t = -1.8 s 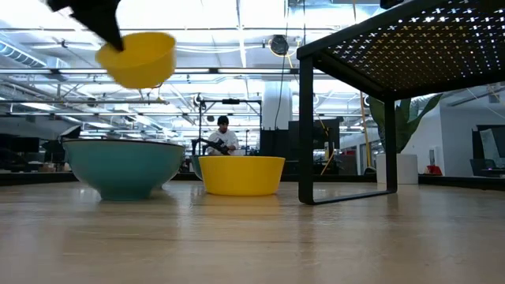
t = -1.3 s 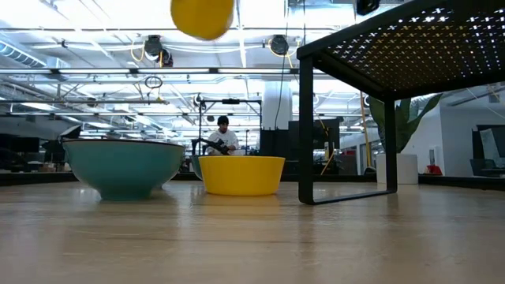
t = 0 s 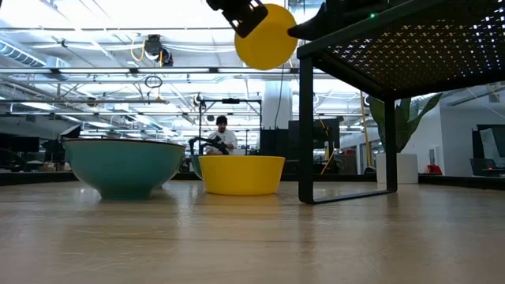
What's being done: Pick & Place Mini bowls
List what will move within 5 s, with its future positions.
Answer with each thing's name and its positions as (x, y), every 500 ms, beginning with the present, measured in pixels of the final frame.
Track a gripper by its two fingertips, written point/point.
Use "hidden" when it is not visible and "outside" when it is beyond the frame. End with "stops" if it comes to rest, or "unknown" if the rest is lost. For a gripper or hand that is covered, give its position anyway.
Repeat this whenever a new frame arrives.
yellow plastic bowl: (266, 36) (276, 37) (280, 32) (276, 21) hidden hidden hidden hidden (390, 1) (392, 3) (394, 5)
robot's left gripper: (250, 15)/(250, 15) (262, 9)/(263, 10) outside outside outside outside stops
robot's right gripper: (287, 40)/(295, 42) (297, 41)/(298, 41) (296, 38)/(296, 38) (291, 12)/(291, 12) outside outside outside outside (394, 6)/(394, 6) (401, 22)/(401, 22) (397, 32)/(397, 32)

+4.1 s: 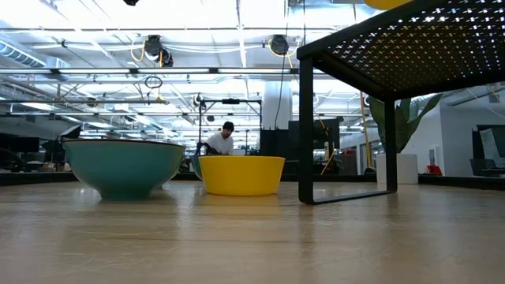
yellow plastic bowl: (390, 2) (392, 3) (394, 5) (396, 7) (395, 10) (397, 17) (397, 22) stops
robot's right gripper: (397, 8)/(397, 8) (401, 24)/(401, 24) (398, 31)/(398, 31) (403, 23)/(403, 23) (402, 30)/(402, 30) (404, 45)/(404, 45) (403, 52)/(403, 52) stops

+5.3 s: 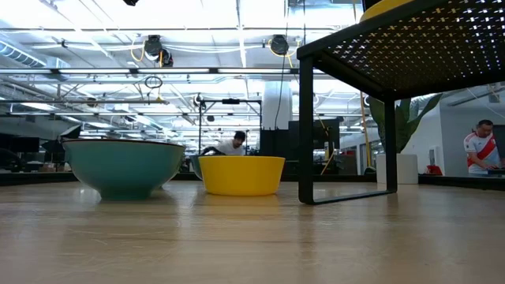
yellow plastic bowl: (395, 22) (397, 23) (398, 24) (398, 24) (401, 30) (407, 36) stops
robot's right gripper: (401, 54)/(401, 54) (404, 55)/(404, 55) (404, 55)/(404, 55) (404, 56)/(404, 56) (402, 58)/(402, 58) (406, 70)/(406, 70) (404, 69)/(405, 71) (399, 65)/(402, 74) (401, 58)/(404, 69) (405, 47)/(408, 58) (389, 22)/(391, 37)

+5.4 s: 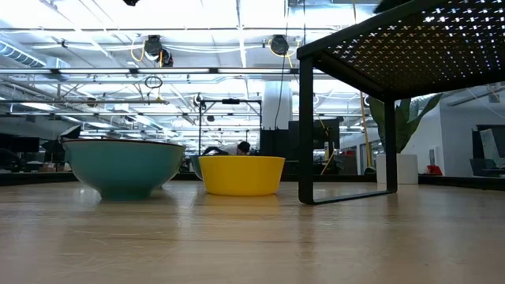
robot's left gripper: outside outside outside outside (208, 60)/(213, 46) (207, 140)/(226, 130) (187, 167)/(209, 162) (188, 173)/(211, 169) (189, 173)/(213, 169) (203, 170)/(217, 167) (205, 170)/(209, 169)
robot's right gripper: outside/(373, 15) outside outside outside outside stops

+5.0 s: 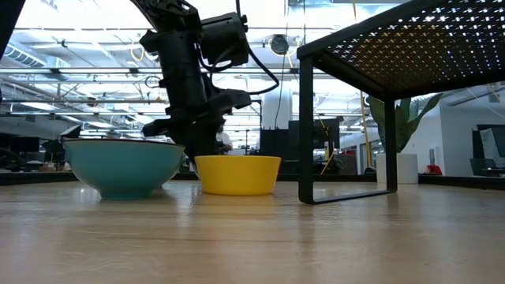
yellow plastic bowl: (238, 175) (241, 119) (245, 62) (264, 10) (269, 6) (274, 17) (281, 23) (287, 28) (300, 22) (323, 2) (352, 4)
robot's left gripper: (205, 170)/(209, 169) (201, 141)/(202, 141) (209, 70)/(210, 70) outside outside (255, 0)/(256, 0) outside outside outside outside (213, 10)/(214, 4)
robot's right gripper: outside outside outside outside outside (296, 12)/(305, 12) (295, 28)/(302, 27) (301, 29)/(301, 29) (307, 28)/(307, 28) outside (348, 13)/(348, 13)

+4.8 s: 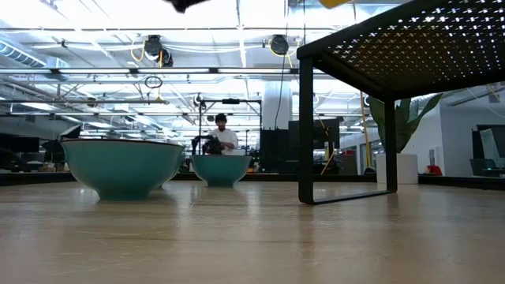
yellow plastic bowl: (336, 0) (376, 11) (389, 26) (395, 26) (401, 25) (406, 24) (420, 21) (429, 20) stops
robot's left gripper: outside (209, 13)/(211, 7) (209, 12)/(211, 6) (209, 13)/(211, 6) (209, 15)/(211, 9) (209, 15)/(211, 9) (209, 15)/(211, 9) (210, 30)/(211, 21) (154, 68)/(152, 55) (85, 118)/(89, 110) (66, 161)/(76, 157)
robot's right gripper: outside (370, 32)/(370, 32) (388, 46)/(388, 46) (399, 63)/(399, 63) (402, 60)/(402, 61) (401, 56)/(401, 62) (400, 26)/(400, 37) outside outside outside outside

